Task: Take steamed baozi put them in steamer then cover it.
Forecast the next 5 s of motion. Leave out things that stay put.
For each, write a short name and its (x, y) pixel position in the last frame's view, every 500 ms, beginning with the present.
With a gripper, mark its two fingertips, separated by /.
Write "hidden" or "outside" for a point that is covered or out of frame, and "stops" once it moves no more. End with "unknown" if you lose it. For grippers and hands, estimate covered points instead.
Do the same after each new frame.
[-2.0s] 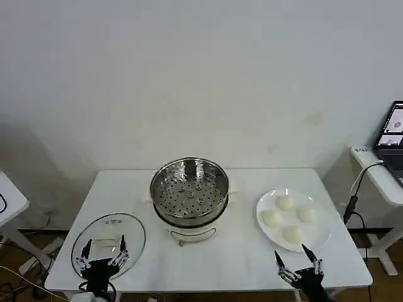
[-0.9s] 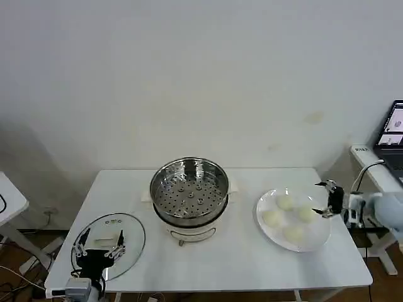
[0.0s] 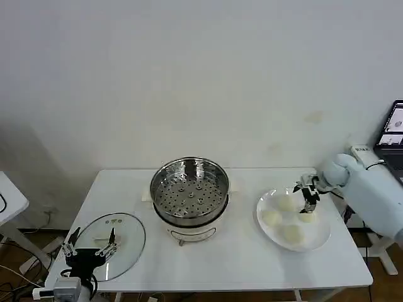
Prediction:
white baozi: (285, 203) (285, 203) (285, 203) (285, 203) (287, 203) (290, 191) (273, 160) (232, 150) (216, 159) (200, 168) (184, 176)
robot's left gripper: (83, 223)/(113, 224) (83, 226)/(112, 226) (84, 225)/(113, 225) (87, 223)/(116, 223) (90, 222)/(119, 223) (90, 222)/(119, 223) (92, 223)/(120, 224) (88, 225)/(117, 226) (88, 231)/(116, 233) (85, 234)/(113, 236) (83, 235)/(112, 237)
robot's right gripper: (295, 213)/(290, 196) (288, 212)/(283, 195) (287, 212)/(283, 197) (288, 213)/(284, 198) (288, 213)/(284, 200) (290, 197)/(286, 183) (269, 165)/(264, 151) (230, 160)/(221, 147) (206, 173)/(194, 162) (196, 177)/(183, 170) (193, 182)/(176, 175)

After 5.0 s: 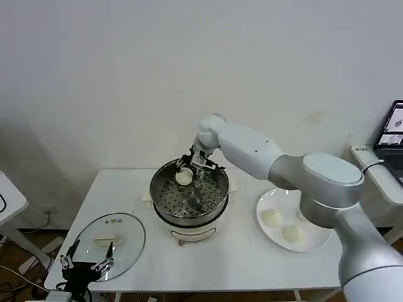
white baozi: (271, 218) (271, 218) (271, 218) (271, 218) (271, 218) (271, 218) (271, 218) (271, 218) (272, 217) (270, 200) (245, 167)
robot's left gripper: (83, 235)/(112, 237) (87, 233)/(115, 234) (75, 222)/(105, 223) (77, 212)/(107, 214) (82, 209)/(113, 212) (79, 210)/(110, 214) (79, 210)/(111, 214) (81, 210)/(112, 214) (82, 210)/(113, 214) (85, 209)/(116, 213) (79, 210)/(109, 213)
robot's right gripper: (193, 182)/(176, 175) (194, 174)/(176, 167) (222, 154)/(205, 142) (275, 186)/(264, 169) (286, 219)/(275, 200) (278, 224)/(268, 207) (277, 228)/(269, 211) (274, 229)/(267, 214) (274, 225)/(269, 214) (272, 208)/(266, 196) (246, 171)/(240, 158)

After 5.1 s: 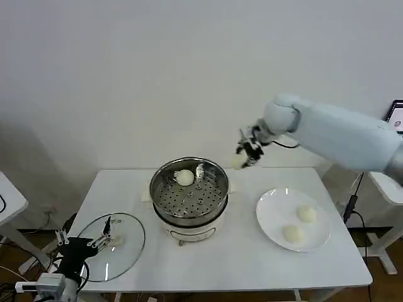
white baozi: (239, 160) (191, 166) (183, 176) (175, 186) (171, 193) stops
robot's left gripper: (79, 210)/(109, 213) (72, 206)/(103, 208) (69, 205)/(100, 207) (66, 206)/(98, 207) (66, 205)/(97, 207) (68, 206)/(99, 207) (69, 205)/(100, 207) (76, 205)/(106, 208) (79, 209)/(109, 212) (74, 209)/(104, 212) (72, 210)/(103, 213)
robot's right gripper: (235, 168)/(230, 155) (191, 176)/(185, 163) (173, 191)/(169, 177) (171, 197)/(167, 184) (172, 204)/(166, 186) (173, 202)/(167, 183) (203, 180)/(196, 161) (276, 187)/(267, 167) (309, 219)/(299, 198) (308, 240)/(298, 220) (299, 245)/(291, 226)

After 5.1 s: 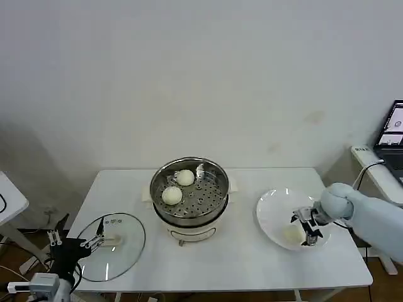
white baozi: (293, 234) (293, 234) (297, 227) (286, 183) (244, 177) (196, 182) (187, 194) (189, 209) stops
robot's left gripper: (72, 210)/(102, 213) (71, 211)/(102, 213) (70, 210)/(101, 213) (68, 209)/(99, 212) (65, 210)/(96, 213) (56, 211)/(88, 213) (52, 213)/(85, 214) (53, 212)/(86, 214) (54, 212)/(86, 213) (55, 208)/(87, 210) (48, 204)/(80, 206)
robot's right gripper: (298, 245)/(290, 226) (295, 243)/(290, 231) (298, 237)/(293, 226) (289, 189)/(285, 178) (236, 159)/(231, 147) (193, 184)/(184, 174) (190, 210)/(180, 201) (196, 219)/(183, 209) (200, 218)/(183, 204) (202, 186)/(188, 169) (252, 167)/(242, 148)

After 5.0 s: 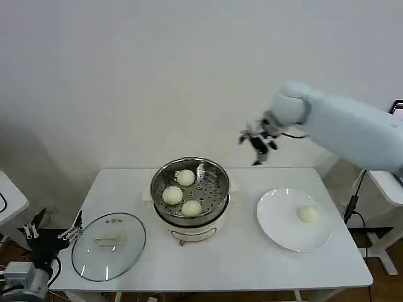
white baozi: (307, 214) (307, 214) (307, 214) (307, 214) (308, 214) (308, 213) (301, 195) (288, 165) (236, 161) (211, 176) (208, 184)
robot's left gripper: (48, 204)/(80, 206) (60, 203)/(91, 206) (60, 204)/(91, 206) (59, 204)/(90, 207) (57, 204)/(89, 206) (55, 203)/(87, 206) (53, 202)/(85, 205) (52, 200)/(85, 203) (50, 199)/(84, 202) (47, 199)/(80, 201) (44, 199)/(78, 201)
robot's right gripper: (252, 167)/(242, 148) (309, 194)/(302, 175) (317, 217)/(311, 198) (309, 220)/(304, 202) (308, 223)/(304, 206) (309, 222)/(306, 208) (313, 212)/(309, 198) (286, 175)/(282, 160) (233, 172)/(229, 156) (209, 186)/(205, 171) (208, 194)/(205, 180)

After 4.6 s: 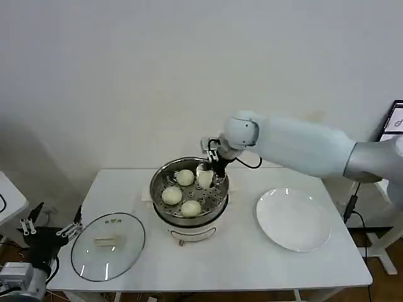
white baozi: (207, 179) (208, 185) (210, 187) stops
robot's left gripper: (46, 198)/(80, 201) (44, 199)/(77, 202) (43, 200)/(77, 202) (43, 200)/(76, 202) (48, 202)/(81, 204) (64, 212)/(93, 219) (90, 224)/(104, 238) (110, 228)/(114, 242) (110, 228)/(112, 243) (108, 219)/(109, 234) (110, 223)/(110, 223)
robot's right gripper: (208, 188)/(204, 173) (209, 194)/(206, 179) (211, 198)/(207, 180) (213, 185)/(209, 166) (211, 164)/(216, 142) (234, 147)/(252, 129) (323, 172)/(351, 165) (334, 198)/(363, 192) (331, 207)/(360, 201) (330, 213)/(359, 207) (331, 214)/(360, 209)

